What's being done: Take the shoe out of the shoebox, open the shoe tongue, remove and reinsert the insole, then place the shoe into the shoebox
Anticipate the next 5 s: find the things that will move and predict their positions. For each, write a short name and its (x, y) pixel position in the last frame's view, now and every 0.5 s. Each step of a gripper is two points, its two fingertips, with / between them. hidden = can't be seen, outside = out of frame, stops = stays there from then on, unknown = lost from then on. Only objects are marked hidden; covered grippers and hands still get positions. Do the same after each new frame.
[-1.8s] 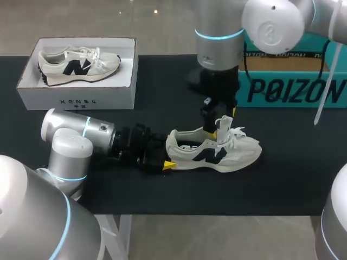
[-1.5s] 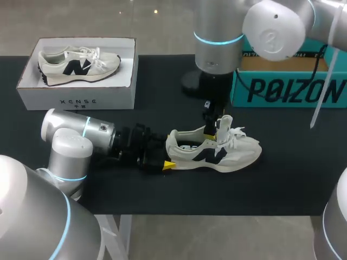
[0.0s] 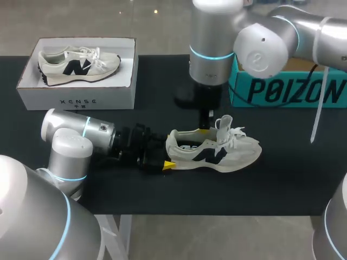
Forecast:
robot's right gripper: (204, 134)/(204, 133) (208, 136)/(208, 136) (210, 135)/(210, 135) (208, 142)/(209, 136) (206, 148)/(206, 140) (203, 158)/(203, 151) (203, 151)/(203, 151) (206, 145)/(206, 145) (209, 138)/(209, 138) (206, 144)/(207, 134) (205, 150)/(207, 138)

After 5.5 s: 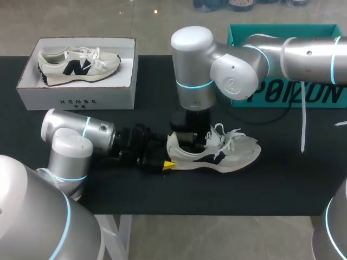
black insole: (213, 152) (213, 154) (213, 155) (213, 154) (214, 152) (213, 149) (213, 146) (210, 143) (206, 140) (203, 138) (201, 136)
robot's right gripper: (203, 161)/(205, 147) (204, 159)/(204, 151) (205, 156)/(205, 155) (205, 153)/(205, 153) (204, 144)/(204, 144) (209, 138)/(209, 137) (216, 132)/(216, 132) (221, 128)/(221, 127) (209, 129)/(209, 129) (192, 120)/(192, 120) (195, 120)/(195, 120)

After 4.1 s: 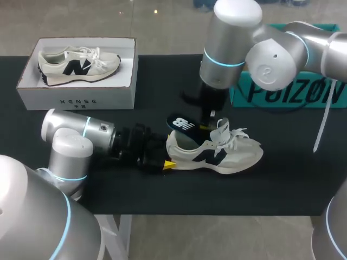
black insole: (205, 140) (203, 138) (200, 135) (198, 133) (198, 133) (197, 131) (197, 116) (203, 92) (206, 83) (207, 81) (213, 71)
robot's right gripper: (205, 129)/(205, 129) (191, 117)/(191, 117) (195, 120)/(195, 119) (197, 121)/(198, 116) (195, 125)/(197, 119) (191, 125)/(191, 125) (191, 112)/(192, 112) (201, 77)/(202, 76) (204, 75)/(205, 74) (204, 75)/(205, 74) (211, 65)/(211, 65)

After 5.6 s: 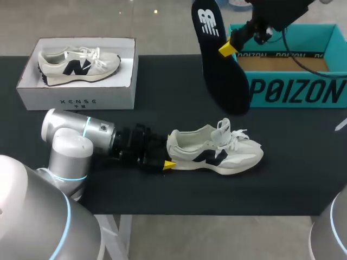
black insole: (222, 58) (229, 62) (230, 63) (230, 63) (230, 63) (230, 63) (230, 63) (230, 63) (230, 63) (231, 62) (233, 60)
robot's left gripper: (176, 147)/(175, 165) (176, 147)/(175, 165) (176, 147)/(175, 165) (176, 147)/(175, 165) (176, 147)/(175, 166) (176, 147)/(175, 168) (164, 146)/(162, 168) (158, 138)/(152, 159) (160, 130)/(154, 151) (165, 124)/(158, 145) (166, 125)/(159, 145)
robot's right gripper: (221, 54)/(222, 53) (231, 59)/(231, 58) (230, 57)/(230, 57) (231, 58)/(231, 57) (231, 59)/(231, 58) (231, 59)/(231, 58) (231, 59)/(231, 58) (231, 59)/(231, 58) (231, 59)/(231, 58) (231, 59)/(231, 58) (234, 54)/(234, 53)

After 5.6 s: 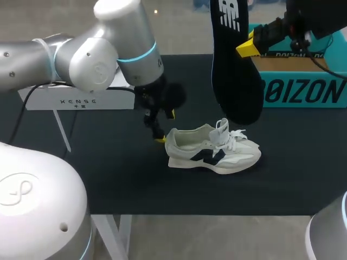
white sneaker: (212, 149) (212, 149) (212, 149) (212, 151) (209, 150) (203, 147) (198, 145) (196, 145) (203, 150) (207, 152) (207, 152)
robot's left gripper: (171, 121)/(164, 141) (188, 118)/(181, 140) (194, 127)/(188, 148) (196, 137)/(194, 143) (199, 139)/(199, 140) (190, 121)/(190, 121) (191, 113)/(190, 113) (206, 127)/(204, 127) (213, 134)/(211, 134) (223, 128)/(212, 129) (225, 101)/(198, 108)

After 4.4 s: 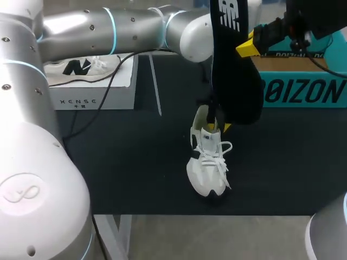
black insole: (236, 57) (236, 57) (236, 57) (236, 57) (236, 57) (236, 57) (236, 57) (236, 57) (250, 53) (264, 57) (264, 71)
robot's left gripper: (221, 132)/(213, 132) (229, 107)/(203, 112) (203, 89)/(179, 102) (193, 88)/(174, 108) (189, 87)/(177, 111) (198, 72)/(188, 95) (213, 75)/(207, 99) (216, 73)/(211, 98) stops
robot's right gripper: (238, 53)/(238, 52) (238, 53)/(238, 52) (238, 53)/(238, 52) (238, 53)/(238, 52) (238, 53)/(238, 52) (238, 53)/(238, 52) (238, 53)/(238, 52) (238, 53)/(238, 52) (239, 52)/(239, 52) (279, 43)/(279, 43) (261, 67)/(261, 67)

